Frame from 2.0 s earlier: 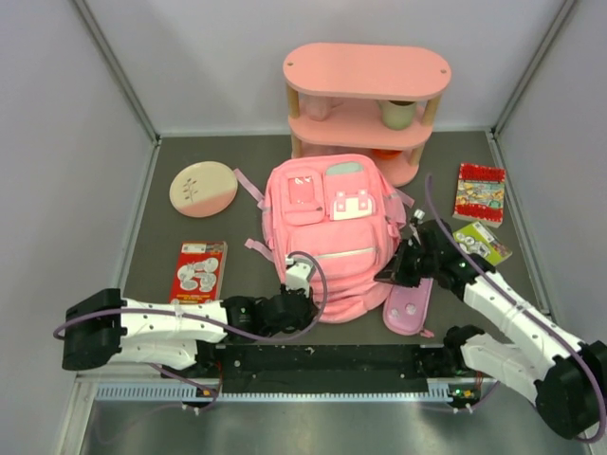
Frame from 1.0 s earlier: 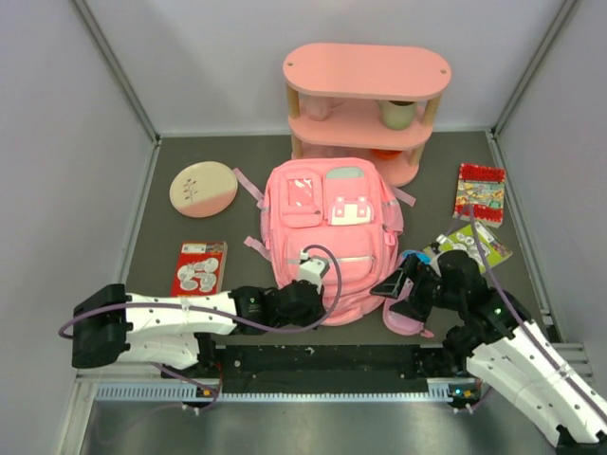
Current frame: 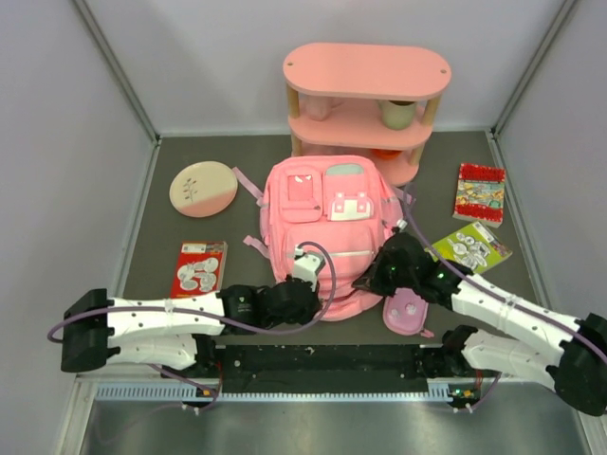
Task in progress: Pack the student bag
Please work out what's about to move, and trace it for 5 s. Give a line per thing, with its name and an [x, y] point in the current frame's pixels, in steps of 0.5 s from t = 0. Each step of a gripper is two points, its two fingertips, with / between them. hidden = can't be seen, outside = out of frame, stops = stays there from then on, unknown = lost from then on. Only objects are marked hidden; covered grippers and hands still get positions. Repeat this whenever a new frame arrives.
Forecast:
pink and blue pencil case: [410, 293] [410, 293] [410, 293] [410, 293] [411, 294] [412, 294] [412, 294] [414, 296] [421, 301] stops
robot's left gripper: [320, 305]/[320, 305] [284, 294]/[284, 294] [288, 292]/[288, 292] [305, 300]/[305, 300] [308, 297]/[308, 297] [310, 299]/[310, 299] [308, 301]/[308, 301] [310, 293]/[310, 293] [285, 276]/[285, 276] [250, 264]/[281, 262] [252, 269]/[282, 271]
robot's right gripper: [355, 283]/[355, 283] [366, 252]/[366, 252] [334, 261]/[350, 271] [318, 279]/[331, 295] [329, 283]/[339, 301] [317, 285]/[329, 302] [310, 295]/[314, 299] [327, 279]/[327, 279] [339, 279]/[339, 279] [333, 279]/[333, 279] [350, 244]/[378, 252]

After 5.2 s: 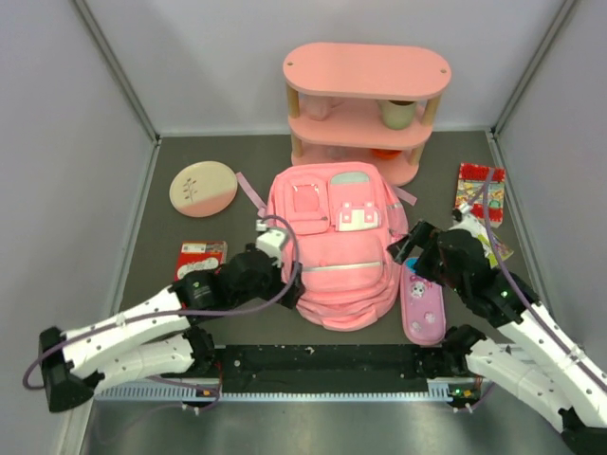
green book: [469, 253] [468, 254] [467, 256] [467, 256] [466, 256] [466, 257] [465, 255] [462, 251] [458, 246] stops
robot's left gripper: [274, 275]/[303, 288] [326, 254]/[354, 274] [404, 202]/[429, 219] [421, 220]/[442, 230] [429, 231]/[447, 236] [435, 247]/[451, 249] [437, 244]/[444, 245] [446, 259]/[456, 259] [430, 218]/[450, 225] [424, 229]/[442, 234] [430, 238]/[442, 241]
robot's right gripper: [389, 247]/[417, 261] [450, 257]/[472, 286] [482, 262]/[494, 297] [474, 263]/[486, 295] [467, 261]/[479, 291] [462, 253]/[474, 280] [463, 264]/[469, 276] [452, 260]/[457, 272] [455, 257]/[462, 276] [457, 253]/[466, 277] [457, 252]/[463, 269]

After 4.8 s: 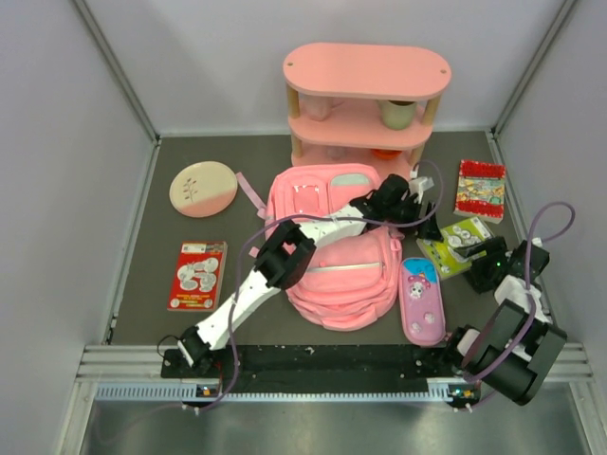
green book: [457, 247] [459, 248] [454, 240] [437, 215] [388, 218] [354, 232] [322, 244] [315, 252] [312, 256] [310, 258] [314, 247]
pink and blue pencil case: [422, 301] [422, 302] [421, 303] [421, 303] [421, 303] [421, 303] [421, 303] [421, 303] [424, 295] [434, 274] [439, 266]
robot's left gripper: [427, 236]/[443, 241] [431, 236]/[441, 237] [421, 235]/[441, 240] [377, 197]/[399, 208] [366, 215]/[386, 225] [367, 223]/[372, 225] [319, 232]/[325, 234] [312, 246]/[319, 248] [310, 247]/[316, 249] [307, 249]/[314, 251] [309, 235]/[315, 237]
robot's right gripper: [457, 250]/[464, 272] [460, 262]/[461, 263] [463, 253]/[464, 255] [444, 228]/[444, 230] [397, 236]/[397, 236] [388, 248]/[394, 253] [393, 288]/[407, 299] [400, 287]/[416, 302] [402, 282]/[418, 300] [421, 242]/[439, 257] [389, 246]/[400, 256]

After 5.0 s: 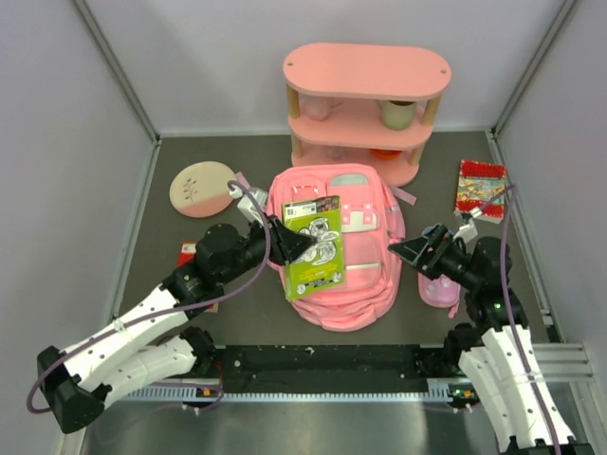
green book: [314, 247] [327, 223] [332, 220] [334, 223] [335, 224] [351, 234] [395, 239] [442, 235] [443, 247] [442, 254] [441, 261]
robot's left gripper: [309, 236]/[315, 237] [323, 212]/[326, 212] [328, 210]/[330, 209] [330, 217]/[331, 215] [332, 217]/[334, 216] [317, 232]/[337, 233] [289, 254]/[317, 262] [321, 290]/[340, 317] [330, 307]/[335, 315] [334, 309]/[334, 309] [328, 275]/[328, 275]
robot's right gripper: [390, 245]/[401, 255] [358, 267]/[365, 273] [345, 254]/[351, 259] [347, 245]/[349, 246] [347, 246]/[348, 246] [355, 257]/[356, 257] [396, 261]/[399, 263] [441, 260]/[445, 263] [441, 268]/[445, 271] [441, 272]/[445, 275] [441, 278]/[444, 281]

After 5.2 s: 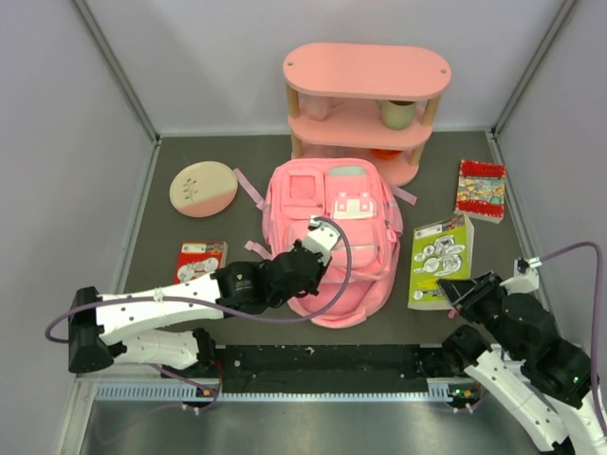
pink backpack: [333, 242] [338, 230] [339, 233] stops
green book: [441, 263] [428, 279] [390, 274] [363, 265] [354, 248] [351, 241] [353, 246] [358, 251] [357, 249] [351, 238] [344, 224]
robot's left gripper: [324, 264]/[324, 264] [338, 213]/[338, 213] [339, 223]/[339, 223] [345, 227]/[345, 227] [341, 228]/[341, 228] [338, 225]/[338, 225] [340, 232]/[340, 232] [341, 233]/[341, 233] [342, 234]/[342, 234] [342, 234]/[342, 234] [336, 234]/[336, 234]
robot's right gripper: [441, 280]/[444, 283] [432, 296]/[435, 299] [389, 298]/[391, 302] [371, 277]/[371, 281] [354, 261]/[355, 264] [351, 253]/[352, 257] [359, 260]/[361, 265] [362, 265]/[365, 277] [366, 273]/[367, 277] [351, 260]/[352, 264] [335, 245]/[336, 249]

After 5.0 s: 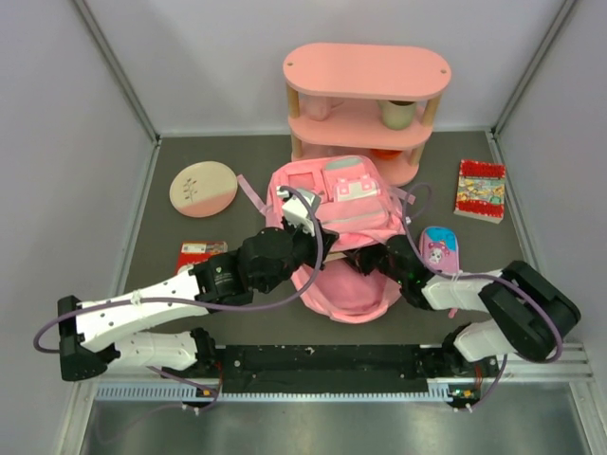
pink backpack: [336, 237] [335, 238] [332, 238] [330, 236] [329, 235] [327, 233] [325, 236] [347, 258] [353, 262] [348, 254] [344, 250]
green book: [344, 224] [344, 227] [341, 224] [339, 219] [336, 214] [333, 210] [331, 213] [352, 233] [358, 237] [352, 229] [347, 226]
robot's left gripper: [336, 233]/[336, 233] [332, 236]/[332, 236] [333, 237]/[333, 237] [329, 234]/[329, 234] [326, 234]/[326, 234] [324, 234]/[324, 234] [318, 235]/[318, 235] [325, 242]/[325, 242] [328, 248]/[328, 248] [317, 230]/[317, 230] [313, 230]/[313, 230]
robot's right gripper: [335, 245]/[336, 249] [335, 244]/[340, 256] [335, 254]/[336, 257] [324, 245]/[325, 248] [329, 243]/[331, 246] [336, 236]/[339, 239] [332, 239]/[345, 253] [354, 273]/[366, 283] [358, 287]/[372, 296] [343, 298]/[359, 302] [348, 310]/[354, 301]

